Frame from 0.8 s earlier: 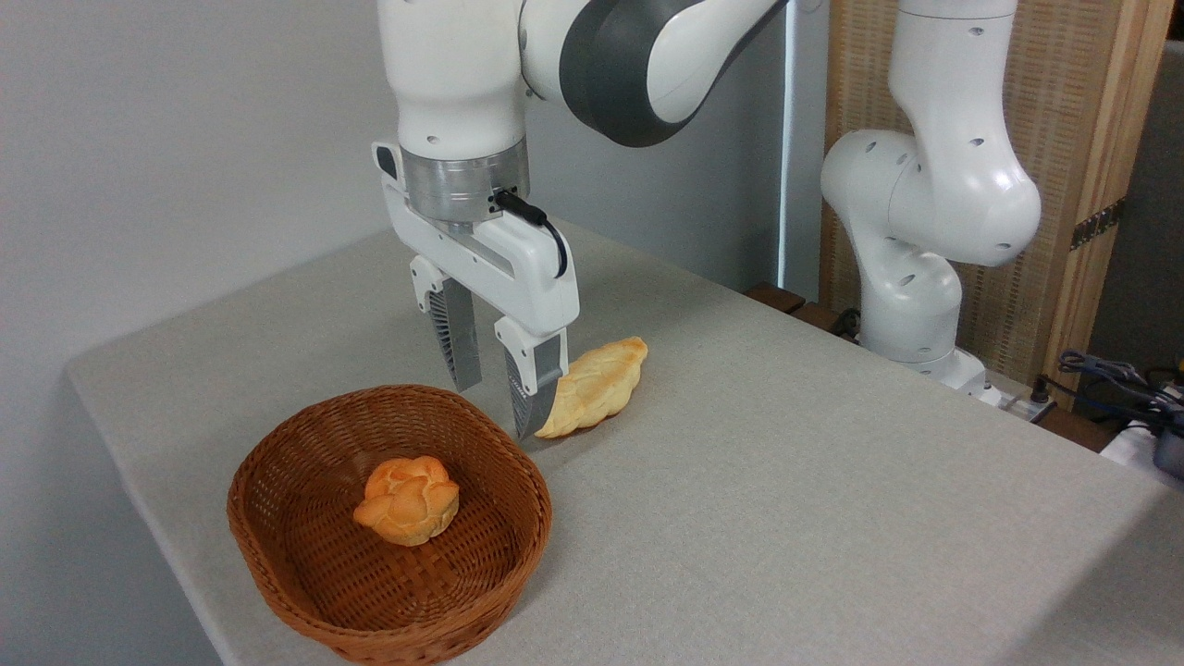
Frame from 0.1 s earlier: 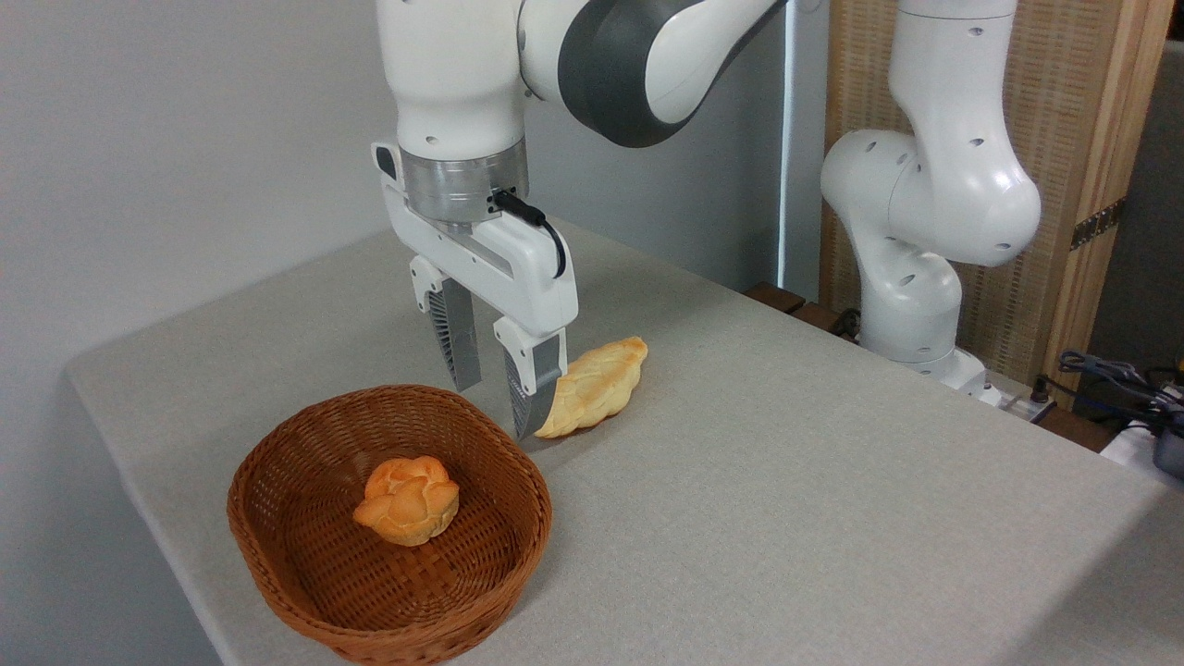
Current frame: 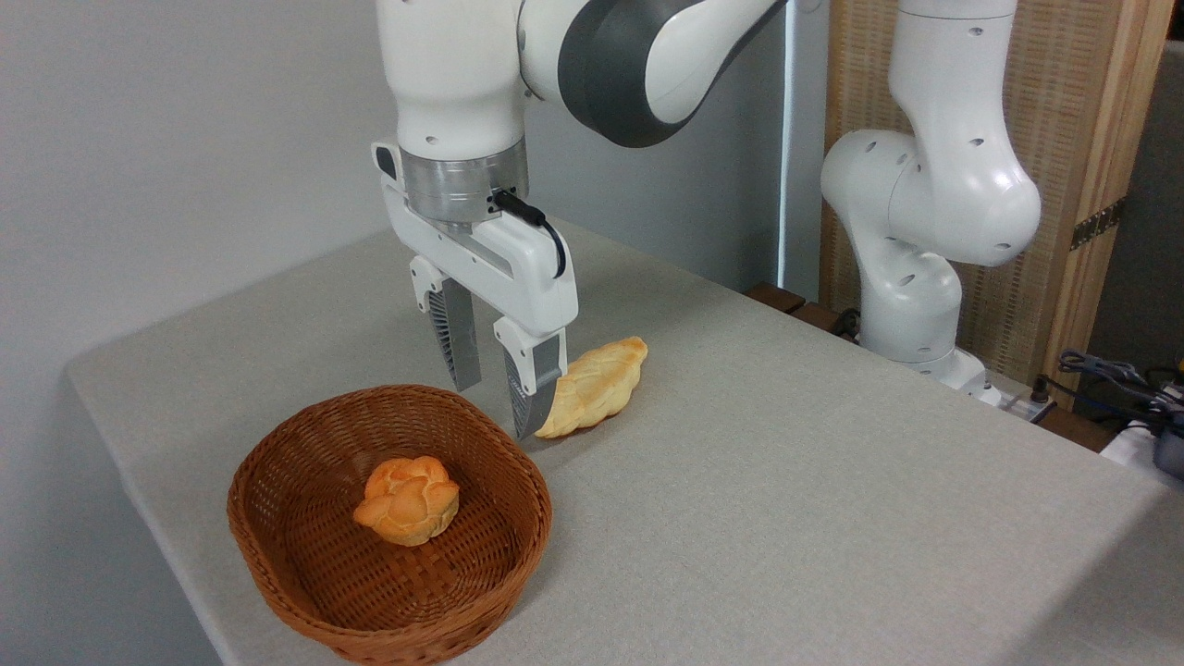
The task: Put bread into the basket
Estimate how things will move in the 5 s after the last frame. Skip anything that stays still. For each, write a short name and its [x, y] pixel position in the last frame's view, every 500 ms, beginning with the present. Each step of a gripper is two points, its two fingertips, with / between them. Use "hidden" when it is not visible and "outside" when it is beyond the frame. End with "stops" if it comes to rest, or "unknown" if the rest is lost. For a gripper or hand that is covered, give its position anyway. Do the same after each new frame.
long leaf-shaped bread: [590, 387] [590, 387] [588, 387] [582, 384] [576, 381] [570, 377] [576, 383] [569, 386] [552, 371] [490, 377] [434, 404]
white robot gripper: [468, 387]/[529, 437] [470, 388]/[529, 438] [542, 379]/[599, 424] [545, 385]/[598, 426] [547, 390]/[596, 429] [549, 396]/[594, 431] [557, 402]/[580, 417] [548, 398]/[572, 412] [527, 377]/[554, 392] [461, 366]/[491, 386] [382, 376]/[423, 406]

